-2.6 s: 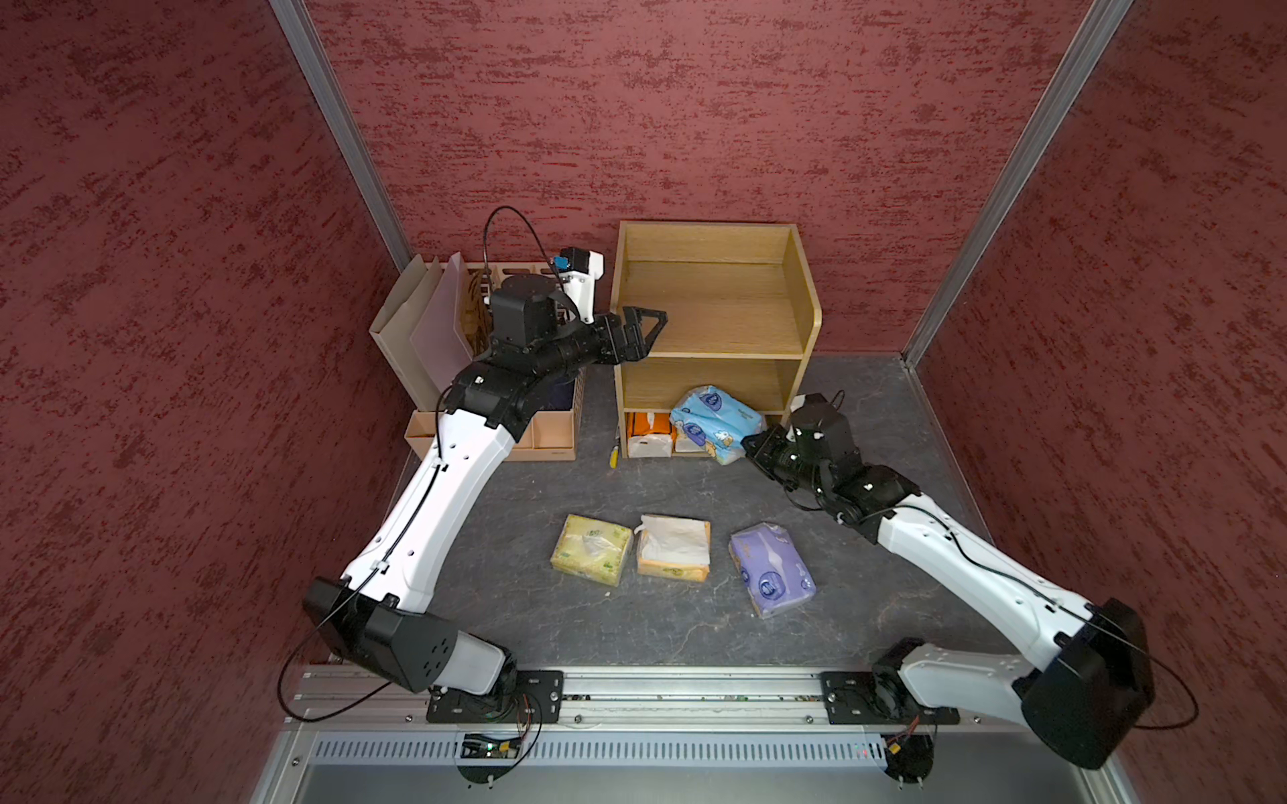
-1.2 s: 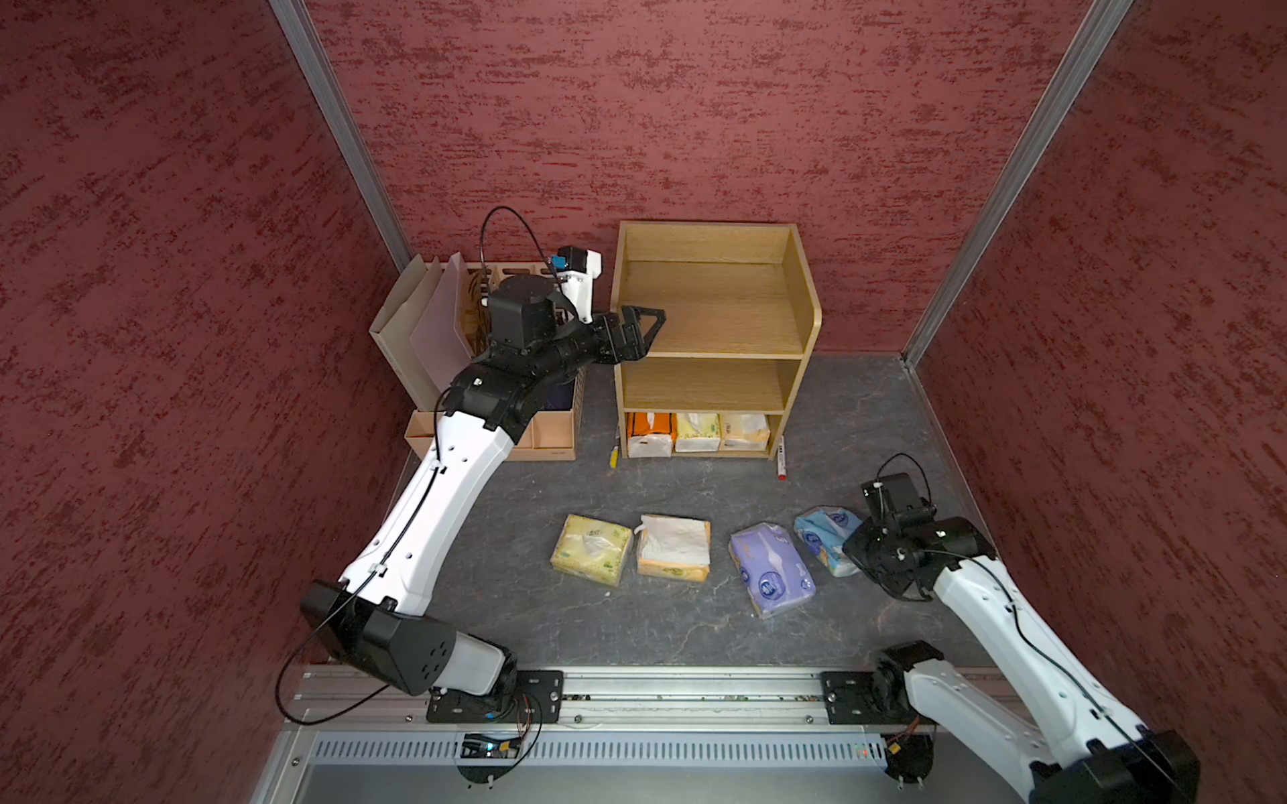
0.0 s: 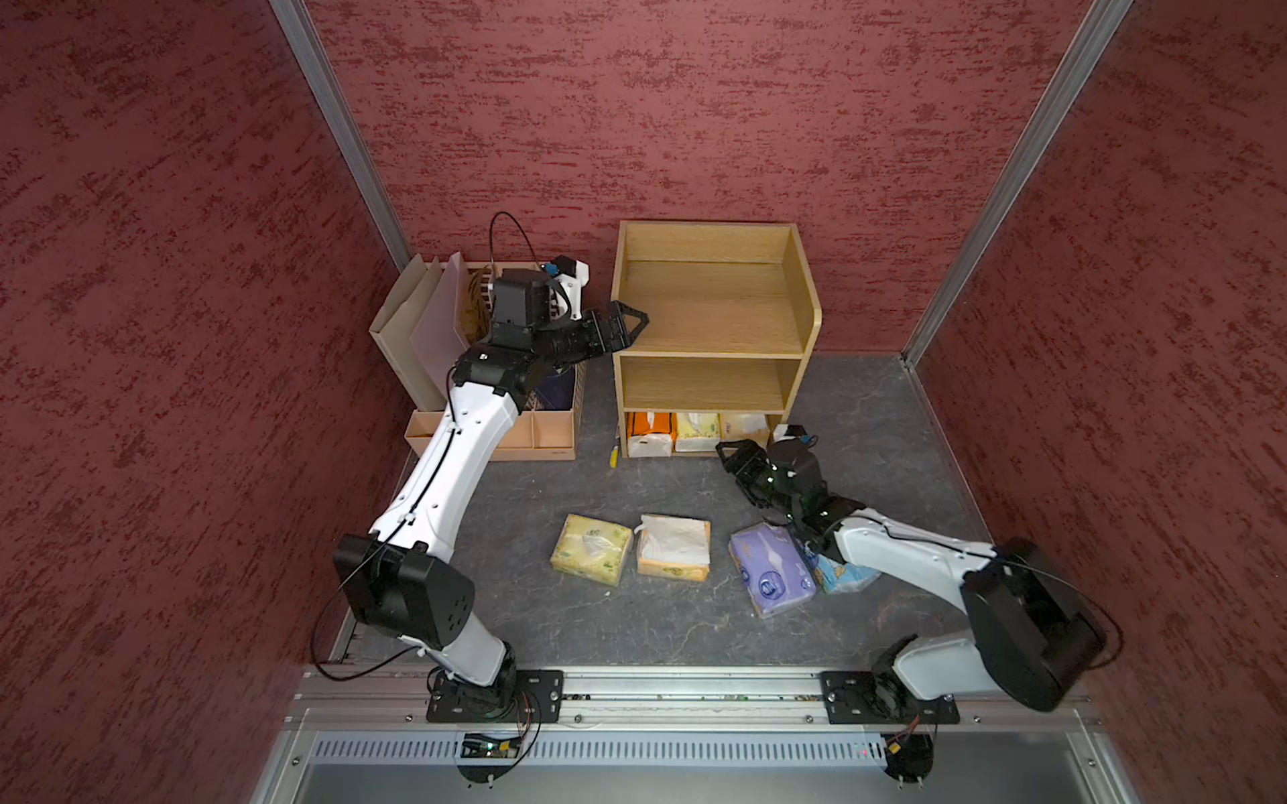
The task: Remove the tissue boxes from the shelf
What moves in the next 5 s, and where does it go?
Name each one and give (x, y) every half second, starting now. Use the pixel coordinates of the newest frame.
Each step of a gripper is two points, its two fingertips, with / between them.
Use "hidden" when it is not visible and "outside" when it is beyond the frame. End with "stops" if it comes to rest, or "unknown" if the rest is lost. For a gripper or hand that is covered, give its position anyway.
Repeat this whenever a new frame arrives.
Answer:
orange tissue pack: (650, 432) (650, 432) (650, 432) (650, 432) (650, 438) (658, 456) (660, 490) (673, 513) (667, 523) stops
white and peach tissue pack: (674, 547) (674, 547) (674, 547) (674, 547) (674, 547) (674, 547) (680, 563) (687, 592) (690, 603) stops
robot's right gripper: (717, 447)/(733, 467) (675, 427)/(686, 447) (664, 421)/(676, 442) (665, 434)/(669, 440) (670, 449)/(670, 449) (680, 472)/(680, 472) (690, 505)/(690, 505) (713, 519)/(714, 519) (685, 524)/(706, 520) (727, 492)/(751, 507) (707, 456)/(719, 481)

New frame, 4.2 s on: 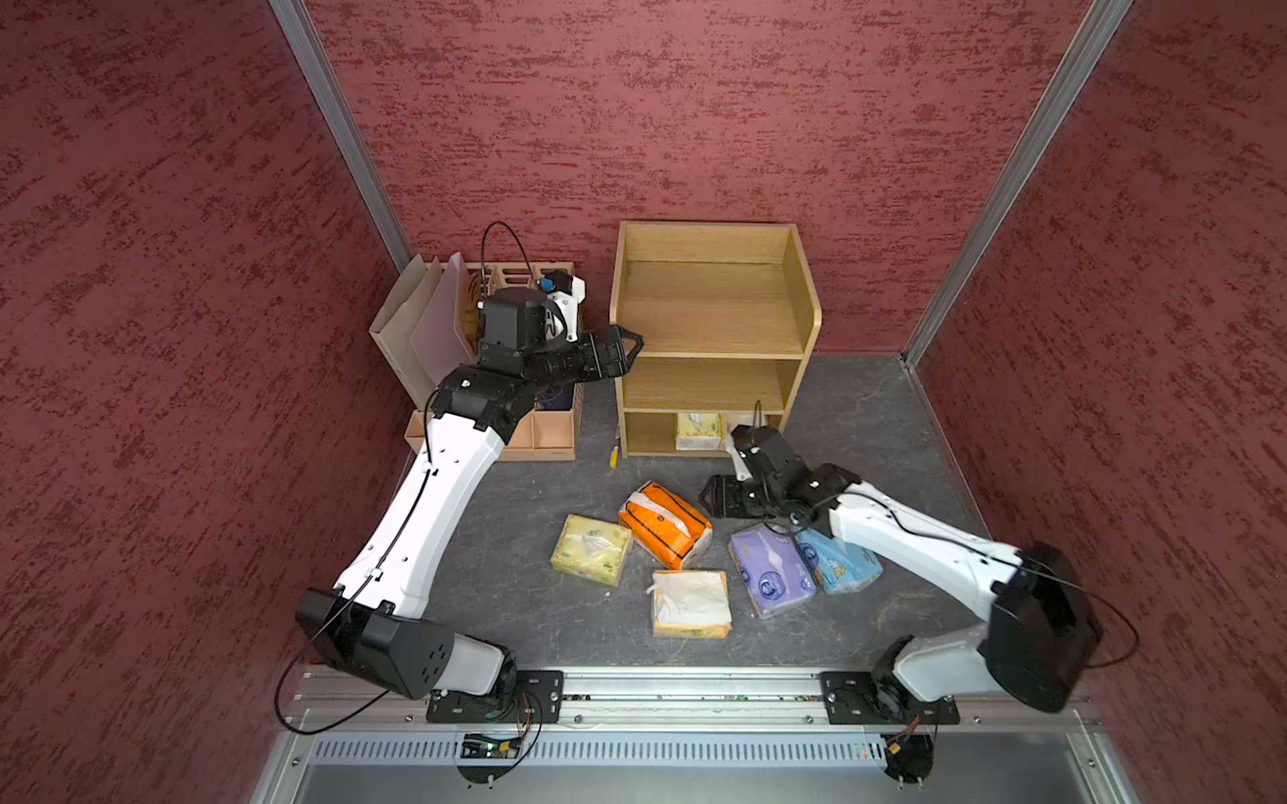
yellow tissue pack: (698, 430) (698, 430) (698, 430) (698, 430) (698, 430) (698, 430) (692, 430) (701, 453) (714, 477) (729, 500) (742, 523)
purple tissue pack: (770, 567) (770, 567) (770, 567) (770, 567) (770, 567) (770, 567) (770, 567) (770, 567) (775, 574) (781, 583) (786, 591)
robot's right gripper: (701, 499)/(729, 499) (715, 477)/(734, 498) (705, 445)/(713, 470) (707, 422)/(712, 448) (713, 430)/(719, 455) (712, 433)/(715, 443) (714, 440)/(714, 440) (730, 462)/(730, 462) (758, 510)/(758, 510) (763, 536)/(781, 543) (753, 468)/(775, 489)

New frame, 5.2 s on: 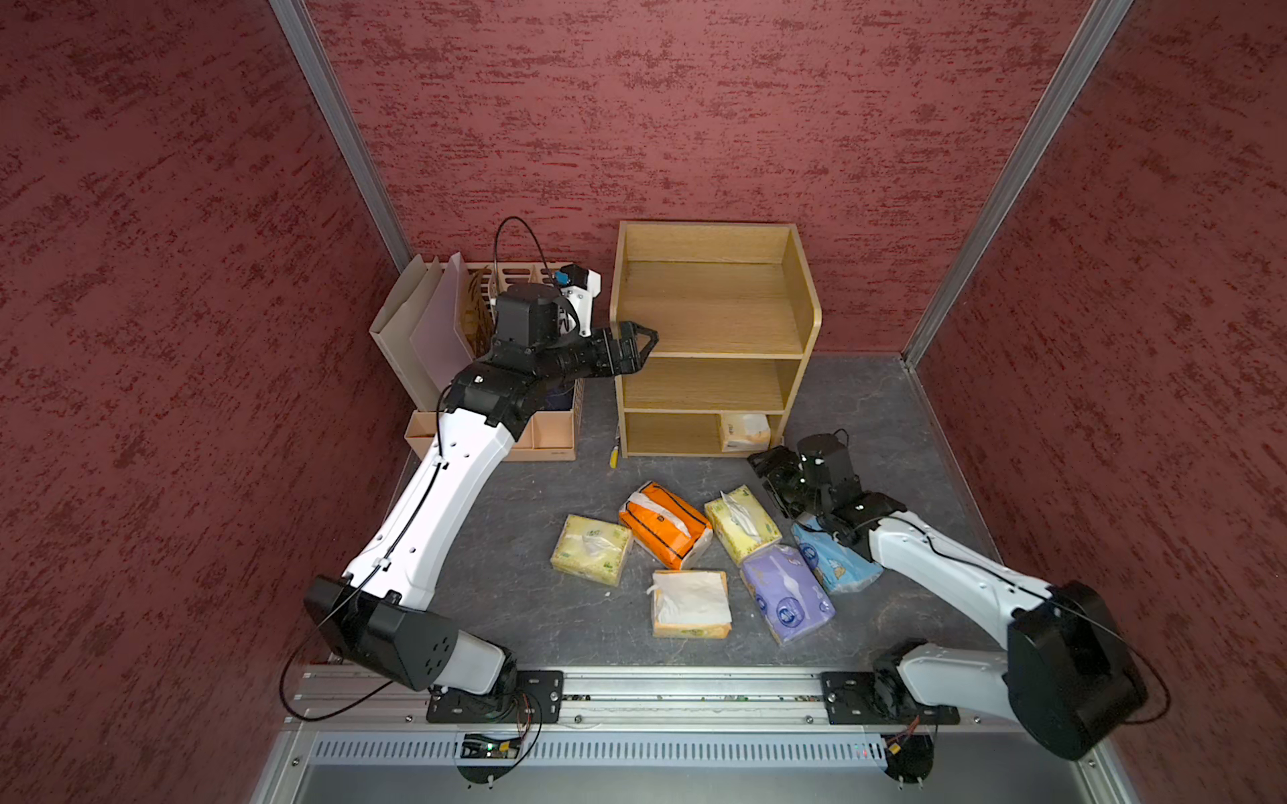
beige tissue pack: (744, 430) (744, 430) (744, 430) (744, 430) (740, 430) (732, 436) (746, 468) (827, 493) (846, 476) (862, 489) (867, 515)
robot's left gripper: (611, 340)/(656, 337) (616, 344)/(660, 341) (623, 355)/(667, 351) (630, 356)/(674, 352) (629, 355)/(674, 351) (622, 349)/(668, 346) (611, 342)/(657, 337) (602, 346)/(648, 341) (588, 346)/(635, 340) (577, 347)/(625, 341) (574, 351)/(621, 345)
robot's right gripper: (749, 458)/(764, 483) (747, 433)/(755, 460) (746, 428)/(751, 456) (739, 422)/(742, 447) (746, 447)/(746, 447) (744, 454)/(744, 454) (770, 488)/(770, 488) (851, 519)/(851, 519) (867, 494)/(867, 494) (886, 504)/(886, 504) (876, 520)/(903, 551)

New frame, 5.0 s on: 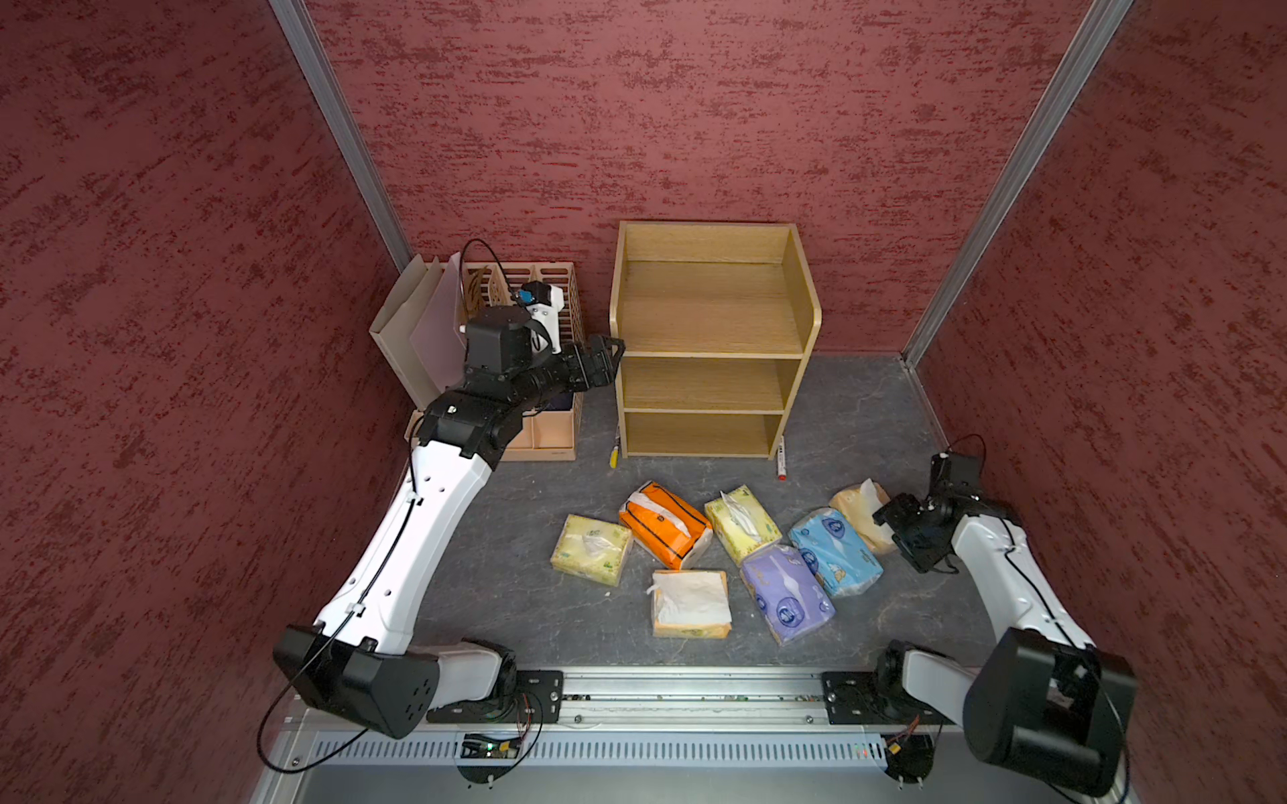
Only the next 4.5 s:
robot's left gripper: (574, 351)/(621, 345) (535, 365)/(585, 355) (501, 426)/(554, 420) (502, 468)/(552, 466) (501, 454)/(550, 451) stops
robot's right gripper: (876, 520)/(903, 551) (903, 462)/(942, 502) (901, 456)/(954, 479) (890, 473)/(944, 492) (877, 468)/(928, 483) (862, 462)/(910, 476) (839, 446)/(887, 455) (826, 447)/(873, 450) stops

